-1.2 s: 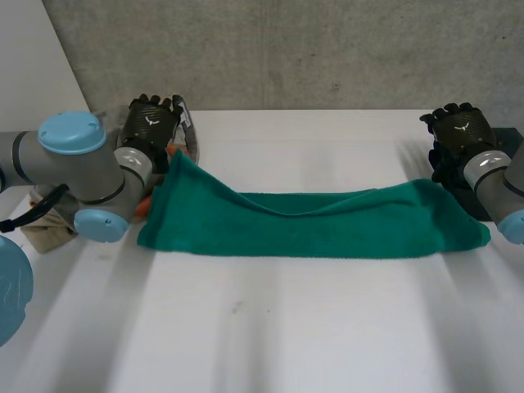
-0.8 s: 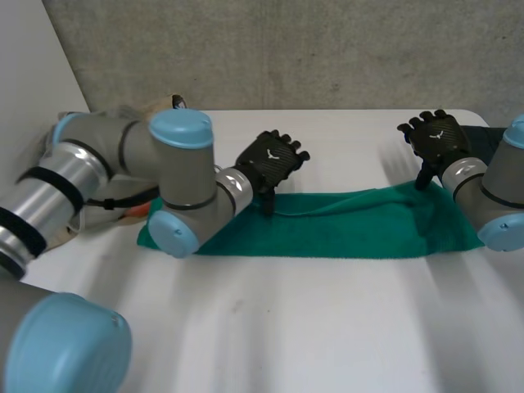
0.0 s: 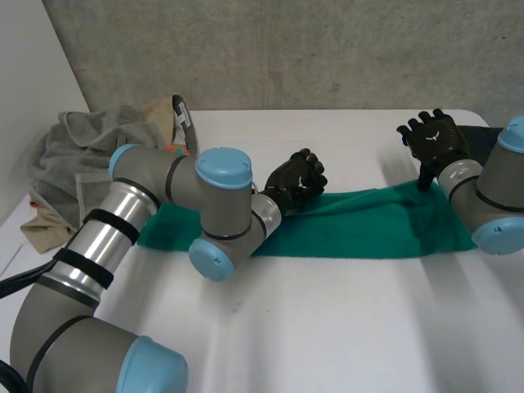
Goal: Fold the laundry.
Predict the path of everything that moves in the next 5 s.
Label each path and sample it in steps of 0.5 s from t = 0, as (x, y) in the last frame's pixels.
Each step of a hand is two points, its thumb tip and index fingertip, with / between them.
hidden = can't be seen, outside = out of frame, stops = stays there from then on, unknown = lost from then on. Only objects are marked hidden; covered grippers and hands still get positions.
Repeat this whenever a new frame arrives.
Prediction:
green towel: (311, 219) (311, 219) (311, 219) (311, 217) (310, 216) (311, 210) (312, 195) (313, 179) (311, 163) (308, 147) (303, 140)
left robot hand: (300, 206)/(324, 183) (261, 174)/(285, 127) (222, 142)/(245, 71) (215, 140)/(240, 64) (221, 152)/(248, 76) (228, 174)/(253, 108) (229, 188)/(248, 144) (231, 202)/(244, 181) (231, 176)/(242, 159) (230, 140)/(240, 123) (222, 121)/(233, 101)
right robot hand: (423, 188)/(398, 129) (369, 202)/(347, 144) (314, 217)/(295, 158) (318, 189)/(303, 128) (363, 185)/(345, 121) (398, 189)/(378, 132) (380, 148)/(363, 104) (363, 108)/(348, 77) (364, 80)/(352, 53) (369, 55)/(359, 30) (374, 52)/(365, 28)

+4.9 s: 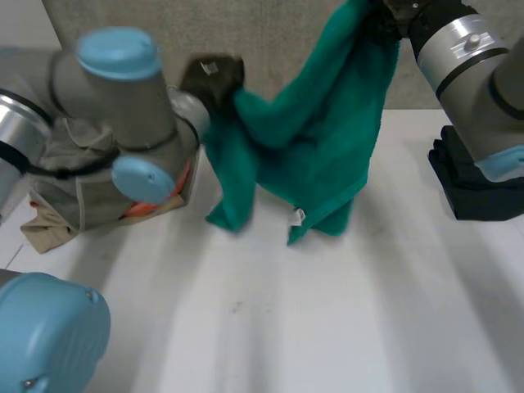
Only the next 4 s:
green towel: (306, 133) (291, 167) (276, 201) (270, 214) (270, 214) (286, 224) (295, 130) (295, 56) (296, 151)
left robot hand: (229, 111)/(239, 93) (194, 162)/(209, 134) (159, 212)/(180, 175) (143, 230)/(163, 197) (141, 227)/(156, 208) (128, 221)/(151, 199) (146, 138)/(162, 116) outside (141, 174)/(150, 158)
right robot hand: (373, 34)/(365, 11) (378, 121)/(363, 92) (383, 207)/(361, 172) (377, 241)/(360, 210) (363, 239)/(359, 220) (443, 239)/(418, 219) (426, 172)/(409, 154) outside (434, 222)/(425, 204)

